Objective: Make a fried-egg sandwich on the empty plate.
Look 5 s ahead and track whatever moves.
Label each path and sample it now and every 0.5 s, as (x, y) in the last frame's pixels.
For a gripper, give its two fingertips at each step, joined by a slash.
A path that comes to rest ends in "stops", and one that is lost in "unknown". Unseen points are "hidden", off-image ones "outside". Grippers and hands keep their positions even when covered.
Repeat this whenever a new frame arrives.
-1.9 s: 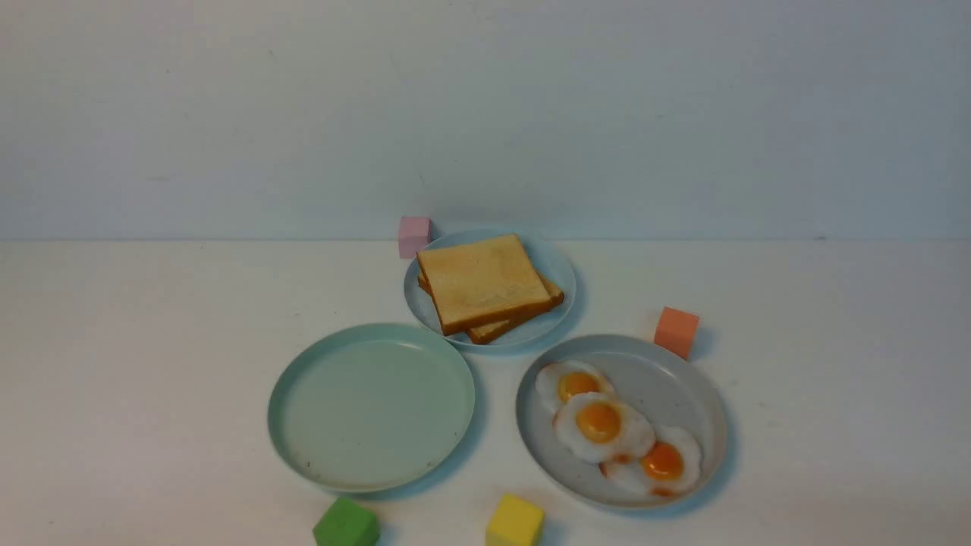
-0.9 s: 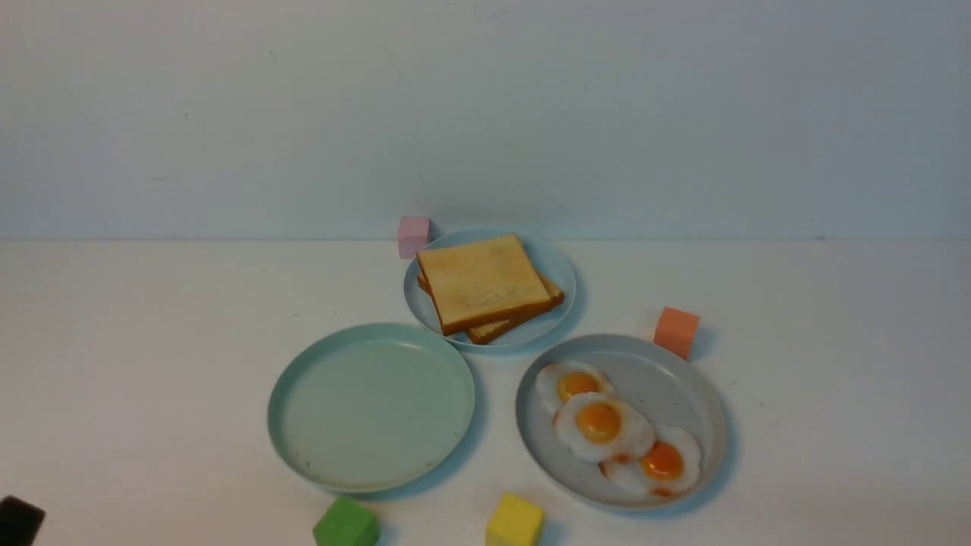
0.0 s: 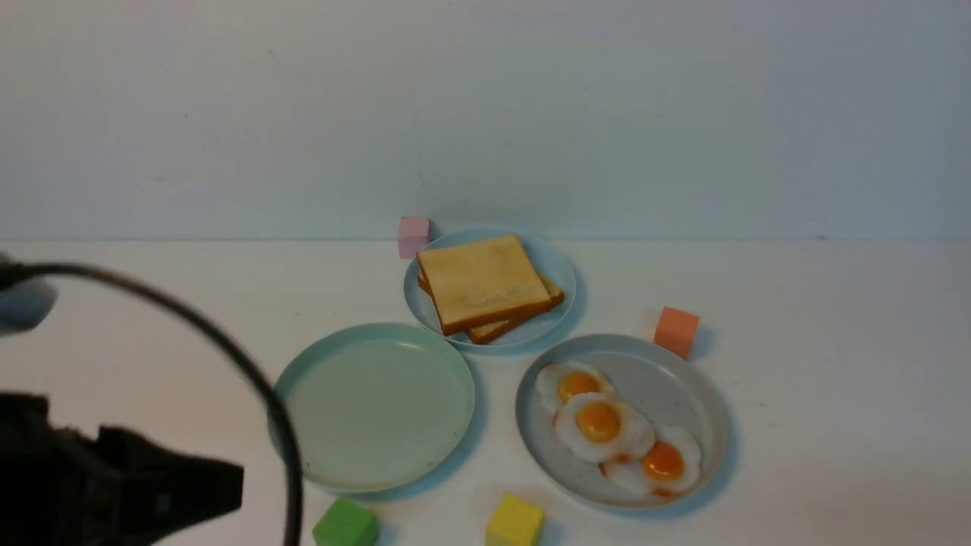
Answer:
toast slice: (482, 282) (482, 282) (482, 282) (482, 282) (482, 282) (481, 282) (476, 281) (463, 199) (355, 358) (358, 380) (361, 402)
robot's left gripper: (198, 492)/(229, 494) (415, 346)/(415, 346) (480, 310)/(489, 318) (478, 278)/(505, 312) (469, 276)/(491, 313) (471, 289)/(490, 322) (481, 311)/(483, 313) (474, 214)/(475, 216) (373, 363)/(375, 364) (376, 392)/(377, 394) (364, 391)/(380, 410)

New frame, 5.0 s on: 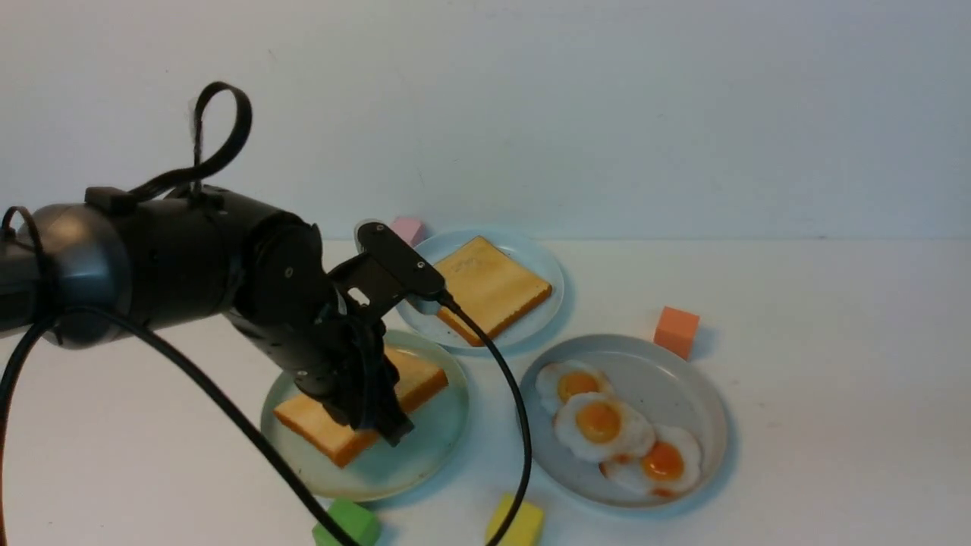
toast slice: (361, 402) (365, 412) stops
fried egg: (602, 426) (602, 426) (602, 426) (602, 426) (602, 426) (602, 426) (624, 423) (618, 387) hidden hidden hidden
robot's left gripper: (364, 391)/(380, 410) (382, 373)/(412, 392) (173, 433)/(173, 433) outside outside outside outside outside (98, 497)/(98, 497) (71, 437)/(71, 437) (71, 440)/(71, 440)
robot's right gripper: outside outside (698, 437)/(703, 432) (587, 467)/(628, 404) (577, 464)/(615, 395) (570, 458)/(603, 397) (592, 452)/(611, 413) (616, 400)/(620, 393) (444, 301)/(448, 293) (368, 347)/(372, 340) (367, 362)/(370, 355)

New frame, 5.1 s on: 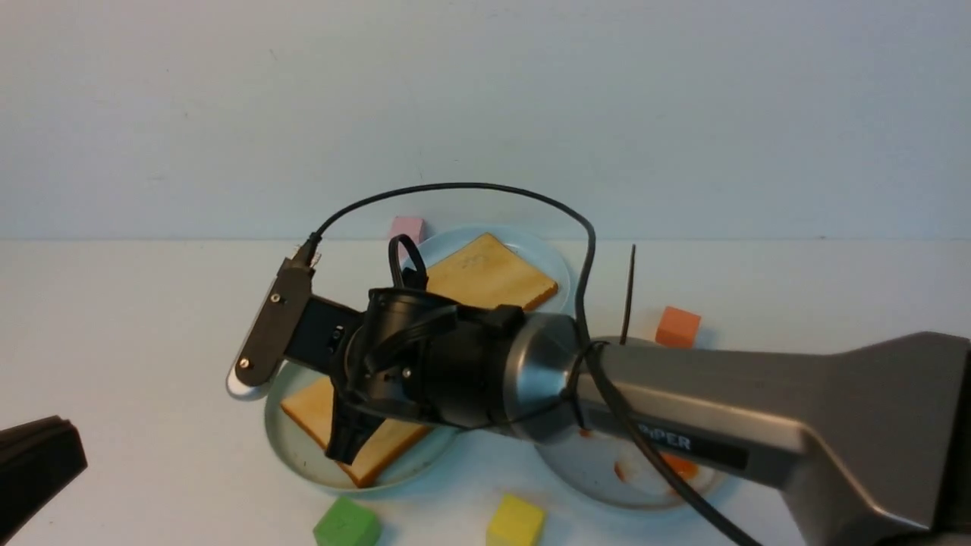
toast slice: (484, 287) (484, 287) (484, 287) (484, 287) (483, 287) (482, 287) (482, 287) (461, 291) (409, 302) (357, 312) (362, 371)
robot's left gripper: (72, 441)/(72, 441) (70, 440)/(71, 442) (168, 522)/(168, 522) (436, 387)/(436, 387) (500, 300)/(500, 300) (500, 288)/(533, 308) (489, 298)/(520, 325) (512, 319)/(514, 321) (516, 261)/(516, 261) (394, 319)/(394, 319) (379, 398)/(379, 398)
robot's right gripper: (365, 367)/(368, 359) (361, 432)/(391, 377) (496, 347)/(537, 294) (828, 312)/(828, 312) outside outside outside outside stops

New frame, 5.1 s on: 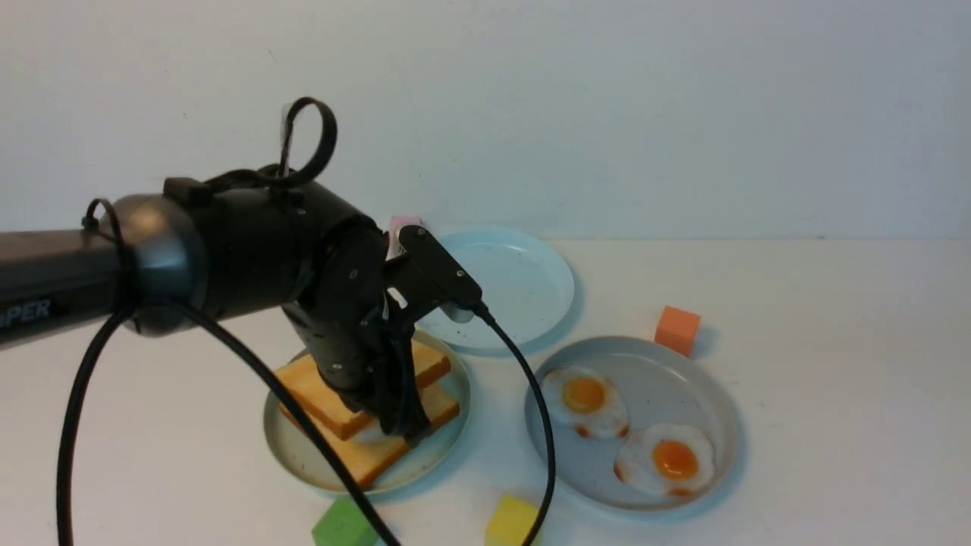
robot's left gripper: (380, 398)/(380, 398) (382, 423)/(382, 423) (384, 423)/(404, 447) (380, 292)/(389, 297) (158, 416)/(158, 416) (104, 500)/(104, 500) (114, 513)/(114, 513) (115, 515)/(115, 515) (116, 517)/(117, 518) (115, 517)/(118, 520) (63, 470)/(63, 470)

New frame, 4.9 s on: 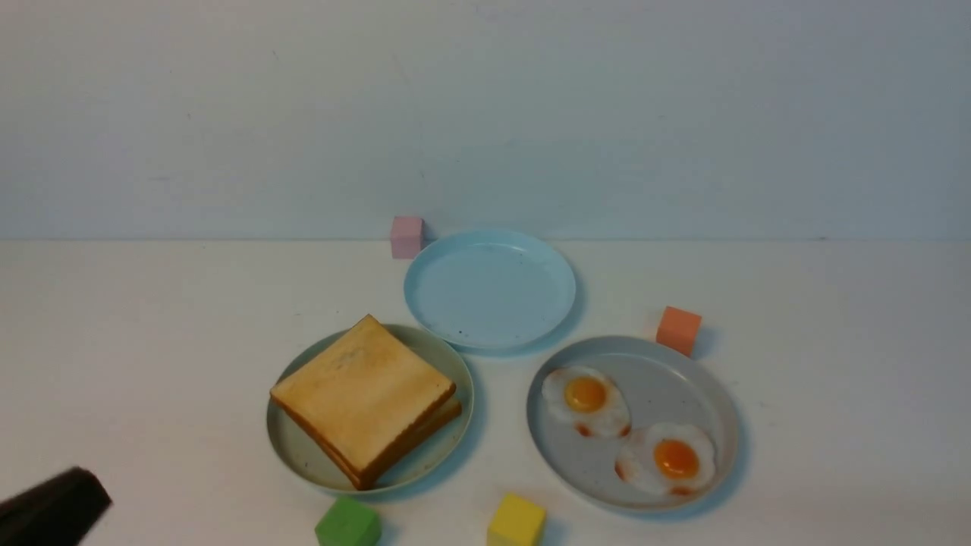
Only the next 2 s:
robot's left gripper: (103, 499)/(106, 501) outside stops

